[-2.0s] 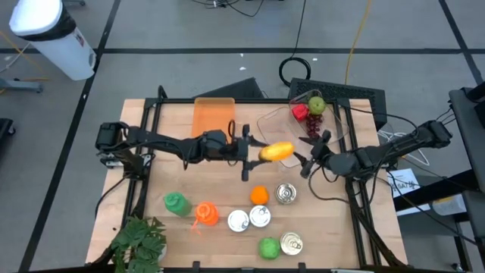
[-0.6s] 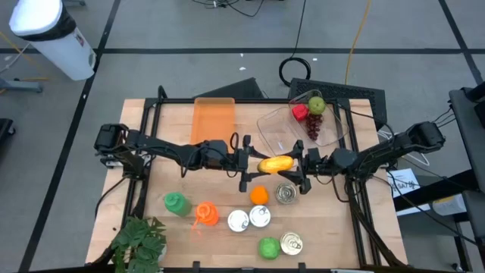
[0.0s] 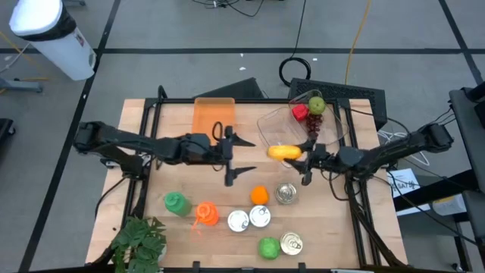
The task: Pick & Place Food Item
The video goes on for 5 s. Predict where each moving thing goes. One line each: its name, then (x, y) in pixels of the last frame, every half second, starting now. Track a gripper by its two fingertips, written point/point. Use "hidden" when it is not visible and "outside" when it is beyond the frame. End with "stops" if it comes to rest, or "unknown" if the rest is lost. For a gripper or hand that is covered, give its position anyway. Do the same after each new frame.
yellow mango: (284, 152) (296, 146) (307, 140) (318, 135) (321, 137) (325, 139) stops
orange fruit: (259, 195) (259, 195) (259, 195) (259, 195) (259, 195) (259, 195) (258, 195) (257, 195) (256, 194) (254, 189) (253, 186)
robot's right gripper: (283, 157)/(285, 147) (316, 126)/(325, 122) (316, 130)/(325, 126) (311, 132)/(324, 125) (292, 147)/(298, 136) (276, 176)/(276, 160) (263, 202)/(260, 186) (260, 202)/(257, 187) (258, 200)/(256, 185) (253, 192)/(253, 174) (255, 194)/(255, 176)

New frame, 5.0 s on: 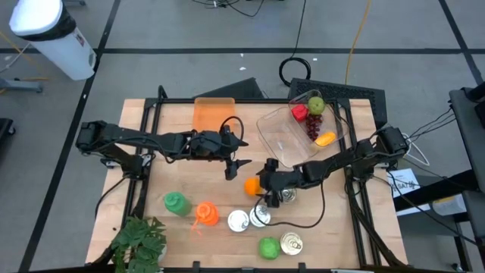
tin can with grey label: (238, 221) (238, 221) (238, 221) (240, 218) (242, 208) (241, 198) stops
robot's left gripper: (249, 145)/(252, 161) (236, 170)/(237, 185) (233, 197)/(233, 211) (235, 196)/(236, 210) (234, 183)/(237, 197) (227, 182)/(234, 193) (227, 184)/(234, 195) (227, 184)/(234, 194) (224, 181)/(231, 192) (222, 180)/(229, 191) (225, 165)/(232, 177)
robot's right gripper: (255, 194)/(255, 176) (258, 195)/(258, 176) (258, 195)/(257, 176) (257, 196)/(257, 177) (257, 196)/(257, 177) (257, 196)/(257, 177) (257, 198)/(256, 179) (249, 200)/(245, 183) (246, 198)/(241, 181) stops

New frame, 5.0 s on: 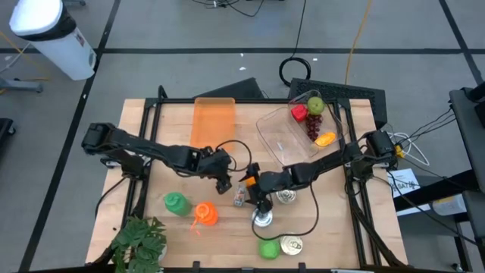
tin can with grey label: (240, 195) (241, 195) (239, 195) (239, 192) (240, 188) (242, 184) (243, 183) (243, 182) (243, 176) (243, 168) hidden
robot's left gripper: (225, 165)/(232, 177) (224, 165)/(230, 177) (234, 185)/(240, 197) (236, 195)/(244, 205) (235, 191)/(243, 201) (239, 191)/(241, 195) (238, 189)/(244, 198) (241, 183)/(250, 194) (240, 174)/(251, 184) (240, 167)/(251, 175) (242, 164)/(249, 170)
robot's right gripper: (243, 201)/(238, 182) (244, 202)/(236, 184) (255, 190)/(250, 170) (258, 186)/(254, 166) stops

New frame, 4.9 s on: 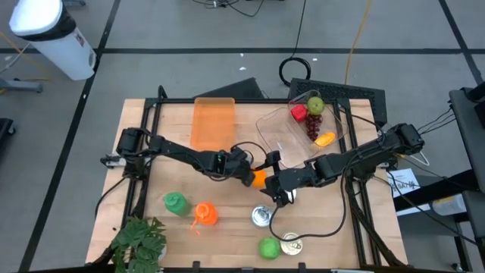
tin can with grey label: hidden hidden (236, 169) (245, 173) (250, 176) (254, 172) (269, 142) (277, 128) (279, 129) (281, 131) (282, 132)
robot's left gripper: (241, 163)/(250, 170) (243, 166)/(246, 172) (236, 165)/(234, 172) (244, 169)/(242, 176) (252, 174)/(250, 181) (251, 162)/(253, 180) (240, 160)/(238, 182) (236, 153)/(237, 173) stops
robot's right gripper: (259, 189)/(255, 169) (258, 189)/(255, 169) (255, 187)/(256, 166) (252, 182)/(254, 162) (253, 183)/(252, 169) (253, 181)/(252, 173) (271, 146)/(272, 139) (279, 131)/(280, 125) (277, 137)/(276, 123) (273, 135)/(276, 121) (269, 166)/(270, 150)

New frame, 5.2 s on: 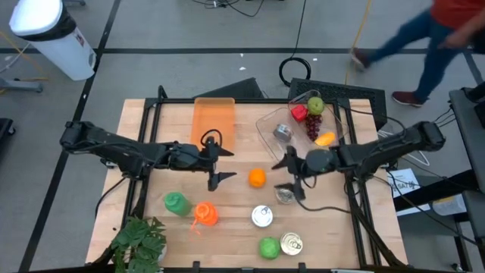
tin can with blue label: (286, 193) (286, 193) (286, 193) (286, 193) (297, 191) (302, 192) (297, 195) (292, 196) (290, 197) (294, 193) (286, 183)
robot's left gripper: (235, 155)/(237, 173) (247, 188)/(248, 205) (252, 187)/(251, 205) (253, 182)/(253, 200) (251, 182)/(251, 200) (251, 182)/(250, 200) (251, 183)/(251, 201) (254, 192)/(253, 210) stops
robot's right gripper: (273, 186)/(270, 170) (275, 192)/(272, 176) (289, 204)/(291, 190) (293, 190)/(303, 182) (300, 189)/(311, 183) (314, 194)/(326, 188) (288, 201)/(297, 193) (294, 200)/(303, 192) (301, 195)/(312, 188) (307, 192)/(319, 186) (317, 191)/(327, 186)

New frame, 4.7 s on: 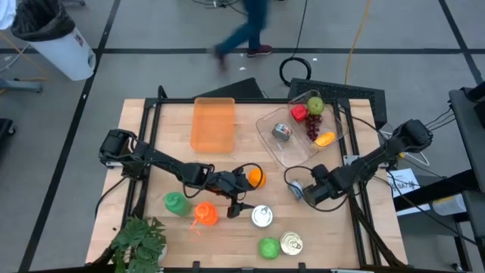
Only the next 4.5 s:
tin can with blue label: (296, 190) (280, 179) (271, 175) (271, 174) (272, 175) hidden hidden hidden hidden (301, 191)
clear plastic container: (287, 136) (287, 136) (287, 136) (287, 136) (287, 136) (291, 141) (294, 145) stops
robot's right gripper: (315, 190)/(326, 185) (307, 189)/(316, 184) (282, 194)/(285, 184) (267, 199)/(267, 184) (270, 183)/(271, 167) (273, 186)/(273, 171) (284, 187)/(284, 173) (295, 196)/(296, 182) (312, 199)/(315, 188) (310, 199)/(313, 188)

